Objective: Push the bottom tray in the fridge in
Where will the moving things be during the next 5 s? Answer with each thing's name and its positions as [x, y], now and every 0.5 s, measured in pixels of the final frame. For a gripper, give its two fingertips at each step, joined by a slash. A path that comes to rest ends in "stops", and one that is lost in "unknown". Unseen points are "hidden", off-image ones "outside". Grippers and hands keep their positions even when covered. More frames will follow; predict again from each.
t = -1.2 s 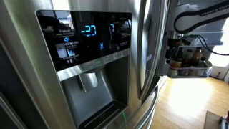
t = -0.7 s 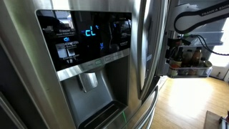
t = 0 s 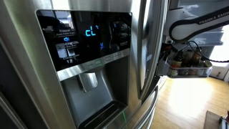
gripper: [164, 61]/[157, 65] [158, 65]/[151, 69] [155, 65]/[149, 69] [153, 62]/[147, 66] [150, 62]/[144, 67] [146, 64]/[141, 69] [143, 64]/[138, 69] [138, 63]/[132, 68] [132, 62]/[127, 66] [130, 61]/[125, 65] [133, 55]/[127, 59]

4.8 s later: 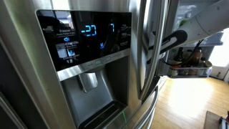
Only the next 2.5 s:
gripper: [132, 58]/[126, 62] [136, 51]/[130, 54] [147, 47]/[140, 50] [154, 45]/[146, 48] [158, 42]/[151, 44] [162, 40]/[155, 42]

